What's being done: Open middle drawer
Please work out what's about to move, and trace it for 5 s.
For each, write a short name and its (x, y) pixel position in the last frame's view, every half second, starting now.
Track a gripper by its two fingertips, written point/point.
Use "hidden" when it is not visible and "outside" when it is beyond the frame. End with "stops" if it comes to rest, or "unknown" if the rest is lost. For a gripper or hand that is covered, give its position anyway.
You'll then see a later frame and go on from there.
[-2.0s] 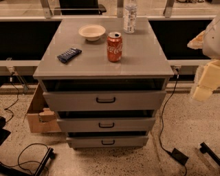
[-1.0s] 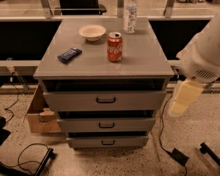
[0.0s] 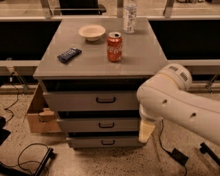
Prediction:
gray drawer with black handle: (106, 123) (106, 123) (106, 123) (106, 123) (106, 123) (106, 123) (106, 123) (106, 123) (106, 123) (106, 125) (106, 128)
robot gripper: (142, 142)/(147, 97) (138, 146)/(142, 106) (137, 149)/(140, 109) (137, 153)/(139, 117) (136, 157)/(139, 125) (136, 151)/(139, 120) (134, 144)/(138, 116) (133, 141)/(137, 117) (132, 138)/(135, 122) (135, 135)/(137, 128) (136, 135)/(137, 131)

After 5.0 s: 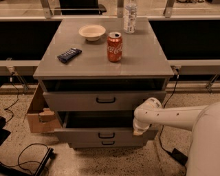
robot gripper: (136, 135)/(137, 131) (136, 134)/(137, 130) (135, 140)/(138, 124) (134, 147)/(138, 119) (133, 149)/(137, 121) (133, 151)/(136, 130) (134, 145)/(135, 137) (134, 145)/(135, 137) (134, 145)/(135, 137) (134, 147)/(135, 138) (133, 148)/(135, 140)

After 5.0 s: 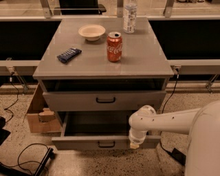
gray drawer with black handle: (106, 131) (106, 135) (106, 136) (106, 137) (106, 140) (106, 143) (106, 144) (107, 145) (107, 147) stops
robot gripper: (133, 148)/(135, 140) (132, 159)/(136, 134) (132, 168)/(137, 136) (132, 173)/(137, 144) (132, 171)/(136, 153) (133, 171)/(135, 161) (133, 171)/(135, 165) (134, 172)/(135, 166) (135, 174)/(136, 169) (136, 175)/(137, 170) (135, 175)/(137, 166)

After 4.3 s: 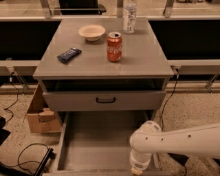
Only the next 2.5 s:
robot gripper: (136, 175)/(137, 171) (135, 175)/(137, 167) (135, 175)/(138, 163) (134, 175)/(138, 157) (140, 175)/(145, 147) (146, 175)/(151, 140)

